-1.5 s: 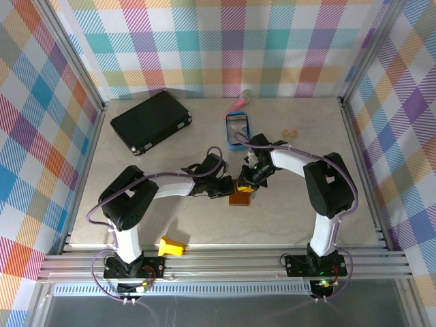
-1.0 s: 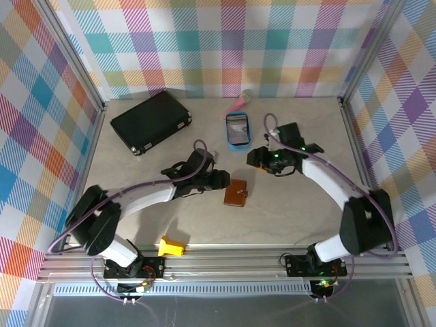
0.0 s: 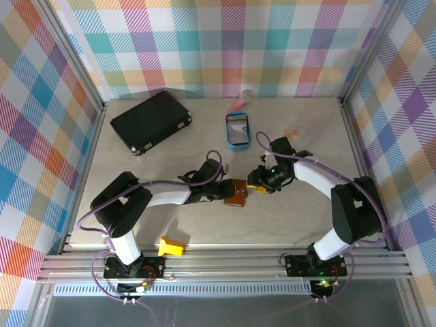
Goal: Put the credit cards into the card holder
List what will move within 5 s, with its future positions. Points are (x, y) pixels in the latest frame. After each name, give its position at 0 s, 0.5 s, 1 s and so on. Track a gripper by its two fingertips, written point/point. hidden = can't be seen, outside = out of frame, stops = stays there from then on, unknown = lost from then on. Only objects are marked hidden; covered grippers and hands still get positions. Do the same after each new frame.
robot's right gripper: (248, 187)/(256, 189) (244, 188)/(250, 190) (242, 189)/(247, 190) (244, 191)/(246, 191) (243, 191)/(243, 191) (241, 192)/(241, 192) (239, 192)/(239, 192) (239, 191)/(239, 191) (239, 192)/(239, 192) (238, 186)/(245, 188) (255, 155)/(266, 158)

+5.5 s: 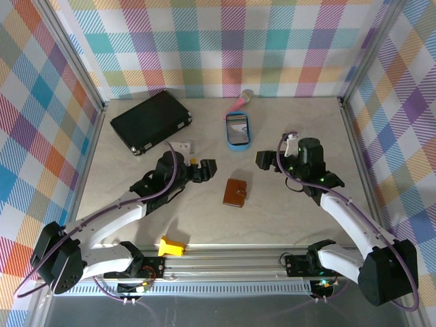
robot's left gripper: (195, 160)/(214, 162) (148, 155)/(174, 154) (122, 172)/(146, 167) (133, 163)/(156, 160) stops
robot's right gripper: (259, 154)/(279, 152) (277, 148)/(299, 149) (294, 153)/(316, 155) (290, 158)/(312, 158) stops

